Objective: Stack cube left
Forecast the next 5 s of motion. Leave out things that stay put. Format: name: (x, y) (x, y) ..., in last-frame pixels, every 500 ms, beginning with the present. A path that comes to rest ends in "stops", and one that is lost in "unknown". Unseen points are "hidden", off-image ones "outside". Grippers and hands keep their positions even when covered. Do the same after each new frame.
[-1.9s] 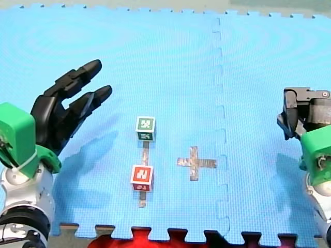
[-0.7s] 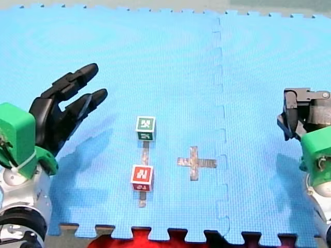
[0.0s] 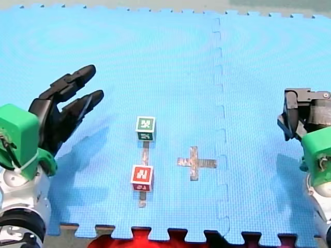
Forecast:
robot's left hand: (97, 92) (97, 104) (101, 120) (95, 153) (93, 160) (108, 158) (115, 166) (119, 171) (118, 173) (116, 172) (115, 174)
robot's right hand: (274, 109) (274, 109) (273, 109) (273, 109) (275, 108) (277, 107) (279, 106) (283, 104) (284, 103) (285, 103) (286, 101)

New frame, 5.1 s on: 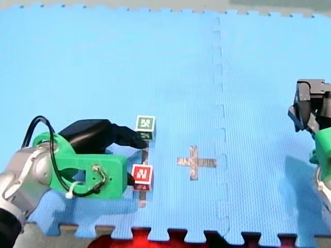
red cube: (142, 178) (142, 178) (142, 178) (142, 178) (142, 178) (143, 178) (144, 175) (154, 161) (173, 146) (175, 141) (177, 135)
robot's left hand: (115, 177) (107, 189) (111, 189) (123, 184) (129, 185) (130, 187) (129, 185) (139, 167) (157, 150) (161, 135) (161, 139)
robot's right hand: (286, 101) (286, 100) (287, 100) (284, 101) (285, 99) (295, 94) (297, 92) (295, 93) (291, 95) (288, 99) (286, 98)

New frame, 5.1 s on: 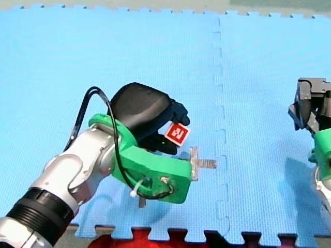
red cube: (177, 134) (181, 136) (186, 143) (190, 149) (189, 153) (186, 156) (181, 156) (179, 155) (179, 155) (178, 154) (177, 152)
robot's left hand: (160, 140) (161, 142) (169, 151) (174, 155) (172, 161) (170, 163) (164, 161) (164, 160) (164, 161) (165, 158) (167, 160)
robot's right hand: (286, 98) (282, 95) (278, 95) (280, 95) (280, 93) (278, 92) (272, 91) stops

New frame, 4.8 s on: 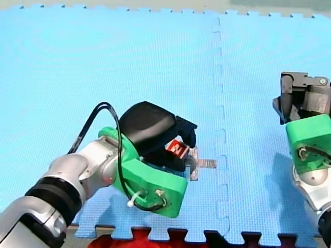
red cube: (177, 152) (177, 153) (177, 153) (185, 153) (191, 152) (188, 152) stops
robot's left hand: (168, 158) (167, 160) (167, 160) (175, 158) (182, 161) (177, 167) (173, 172) (175, 169) (165, 139) (167, 122) (134, 121)
robot's right hand: (269, 92) (272, 91) (271, 89) (266, 89) (265, 90) (265, 89) (266, 89) (267, 89) (289, 92) (290, 90) (295, 92)

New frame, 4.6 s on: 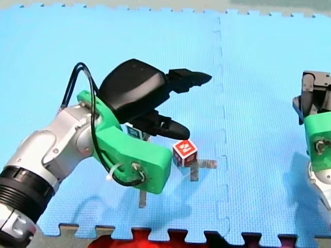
robot's left hand: (166, 123) (126, 122) (109, 126) (102, 132) (101, 135) (100, 139) (109, 139) (120, 128) (122, 134) (117, 136) (122, 132)
robot's right hand: (290, 90) (300, 93) (313, 102) (326, 132) (322, 148) (321, 151) (319, 161) (319, 162) (320, 164) (323, 163) (327, 162)

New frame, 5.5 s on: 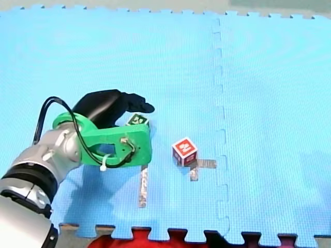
green cube: (138, 126) (137, 126) (133, 127) (129, 126) (127, 126) (128, 124) stops
robot's left hand: (129, 142) (130, 147) (123, 151) (119, 152) (121, 151) (127, 148) (136, 143) (137, 119) (131, 117) (114, 132) (115, 136)

